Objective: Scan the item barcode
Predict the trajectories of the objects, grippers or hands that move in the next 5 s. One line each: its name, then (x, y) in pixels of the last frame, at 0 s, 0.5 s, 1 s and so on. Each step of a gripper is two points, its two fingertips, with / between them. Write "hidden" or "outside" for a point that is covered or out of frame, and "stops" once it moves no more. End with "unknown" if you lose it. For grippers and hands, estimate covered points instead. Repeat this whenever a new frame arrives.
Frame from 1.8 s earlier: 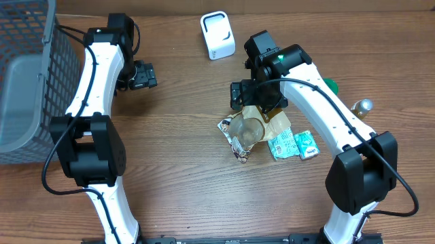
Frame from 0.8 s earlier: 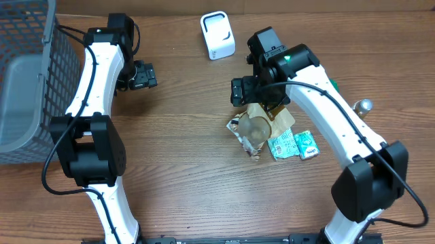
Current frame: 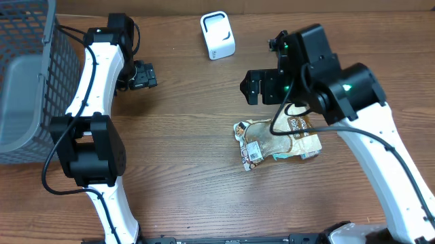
robot's right gripper: (245, 88)/(281, 85) (262, 90)/(301, 84) (299, 115)/(340, 101) (335, 178)/(374, 159) (353, 231)/(391, 209) (357, 237)/(395, 214) outside (358, 230)/(397, 206) (320, 187)/(354, 165) (305, 154)/(347, 130) (296, 141)/(335, 127)

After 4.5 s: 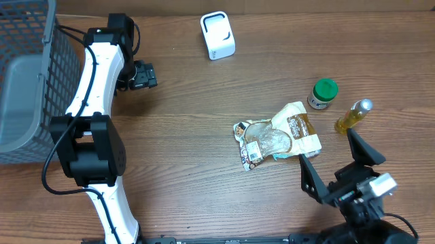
robot's left gripper: (118, 94)/(150, 86) (118, 94)/(150, 86) (118, 93)/(150, 86) (118, 93)/(150, 86) (118, 93)/(150, 86) (118, 93)/(150, 85) (153, 72)/(190, 72) (158, 69)/(198, 70) (156, 78)/(195, 80) (155, 93)/(193, 95) (155, 97)/(193, 99)
robot's right gripper: (305, 154)/(347, 130) (296, 141)/(335, 127) (297, 143)/(333, 133) (291, 146)/(327, 133) stops

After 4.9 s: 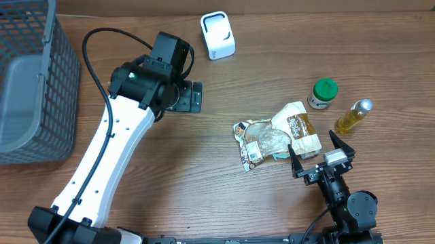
robot's left gripper: (155, 97)/(193, 99) (157, 105)/(193, 106) (153, 113)/(187, 113) (156, 120)/(188, 119) (145, 137)/(177, 134) (135, 143)/(166, 138) (133, 147)/(165, 145) (129, 152)/(161, 151) (129, 156)/(161, 156) (121, 145)/(157, 147) (116, 141)/(154, 144)

